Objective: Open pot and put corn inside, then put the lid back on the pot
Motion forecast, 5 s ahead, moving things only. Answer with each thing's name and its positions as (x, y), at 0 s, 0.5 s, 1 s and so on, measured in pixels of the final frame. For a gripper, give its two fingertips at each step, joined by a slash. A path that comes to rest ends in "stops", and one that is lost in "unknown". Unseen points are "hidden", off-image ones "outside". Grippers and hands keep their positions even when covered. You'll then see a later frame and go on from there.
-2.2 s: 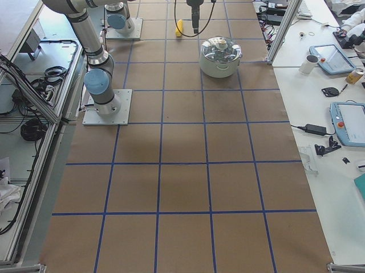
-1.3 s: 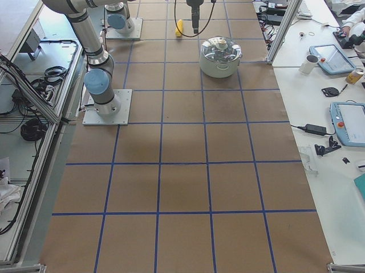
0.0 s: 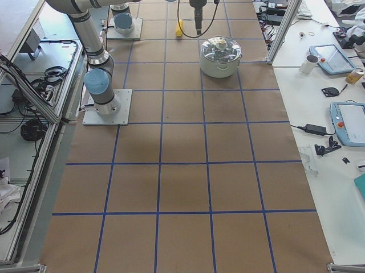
glass pot lid: (221, 49) (221, 49) (221, 49) (221, 49) (221, 49) (221, 49) (221, 48) (223, 40) (212, 38) (202, 36) (200, 36)
robot's left gripper: outside outside (179, 0)/(192, 2) (175, 14)/(187, 16) (176, 18)/(188, 20) (177, 21)/(189, 22) (176, 21)/(187, 22) (176, 26)/(188, 26) (174, 29)/(186, 29) (171, 29)/(183, 30) (172, 30)/(181, 32)
robot's right gripper: (201, 25)/(201, 35) (218, 26)/(217, 37) (222, 31)/(221, 40) (223, 39)/(223, 47) (223, 42)/(223, 51) (224, 45)/(223, 50) (224, 44)/(224, 49) (226, 35)/(225, 41) (216, 29)/(216, 35) (204, 28)/(203, 34) (201, 28)/(201, 34)

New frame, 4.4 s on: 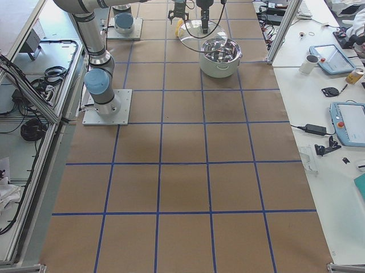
yellow corn cob: (179, 28) (179, 26) (180, 24) hidden hidden hidden (221, 26) (221, 38) (220, 47) (219, 52) (219, 55)
robot's left gripper: (172, 29)/(183, 30) (171, 30)/(182, 31) (175, 31)/(180, 32) (184, 23)/(188, 23) (196, 9)/(200, 9) (205, 11)/(210, 11) (216, 25)/(221, 25) (217, 38)/(222, 38) (216, 46)/(221, 46) (217, 50)/(222, 50) (214, 41)/(227, 41)

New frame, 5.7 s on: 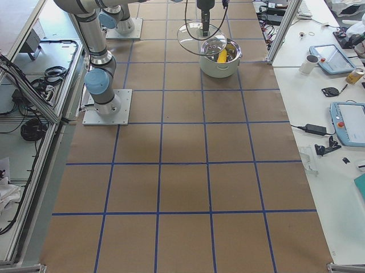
glass pot lid: (202, 39) (216, 36) (220, 41) (222, 44) (221, 46) (221, 48) stops
robot's left gripper: (207, 11)/(222, 10) outside outside outside outside outside outside outside stops
robot's right gripper: (206, 30)/(206, 36) (218, 29)/(218, 34) (223, 35)/(223, 40) (224, 41)/(225, 46) (222, 43)/(223, 48) stops

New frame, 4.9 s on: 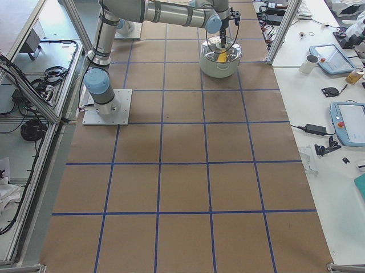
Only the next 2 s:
robot's right gripper: (223, 44)/(224, 49) (223, 45)/(224, 50) (222, 36)/(223, 46) (207, 31)/(206, 41) (194, 28)/(192, 38)

